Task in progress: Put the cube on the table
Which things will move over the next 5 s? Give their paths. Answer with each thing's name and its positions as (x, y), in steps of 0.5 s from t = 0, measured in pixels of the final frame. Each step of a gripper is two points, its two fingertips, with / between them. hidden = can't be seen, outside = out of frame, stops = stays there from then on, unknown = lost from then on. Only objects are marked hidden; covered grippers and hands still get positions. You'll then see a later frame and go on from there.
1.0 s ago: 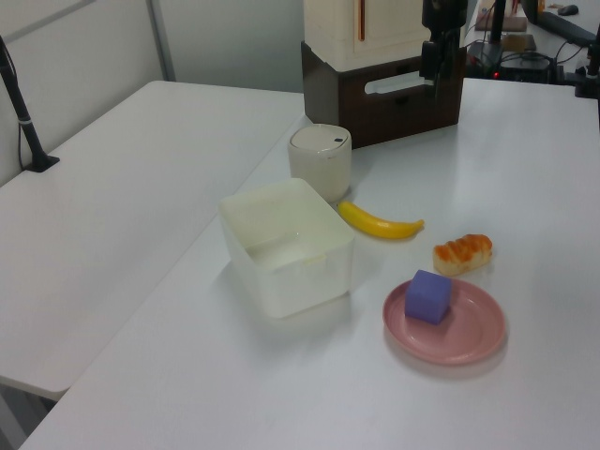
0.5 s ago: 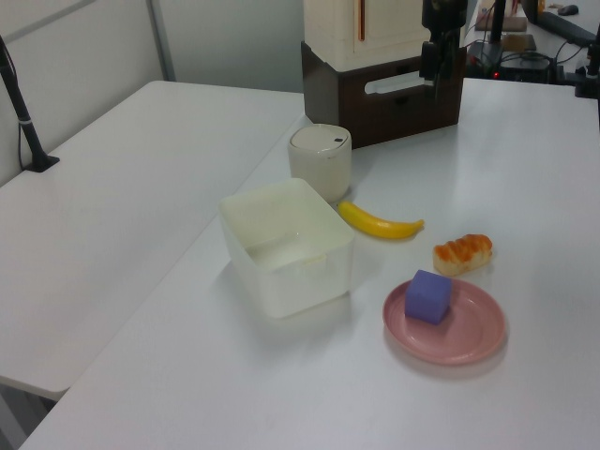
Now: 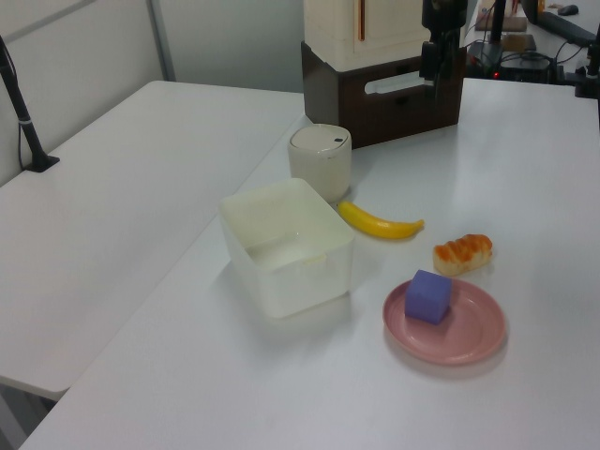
purple cube: (428, 297) (428, 297) (428, 297) (428, 297) (428, 297) (428, 297) (429, 295) (433, 277) (427, 204) (423, 182) (410, 178)
gripper: (446, 79)/(431, 97) (440, 90)/(427, 109) (433, 122)/(427, 145) (437, 174)/(434, 202) (437, 228)/(425, 259) (439, 267)/(424, 299) (436, 285)/(425, 310) (440, 265)/(433, 284) (430, 192)/(424, 207) (434, 156)/(423, 173) (433, 133)/(419, 154)

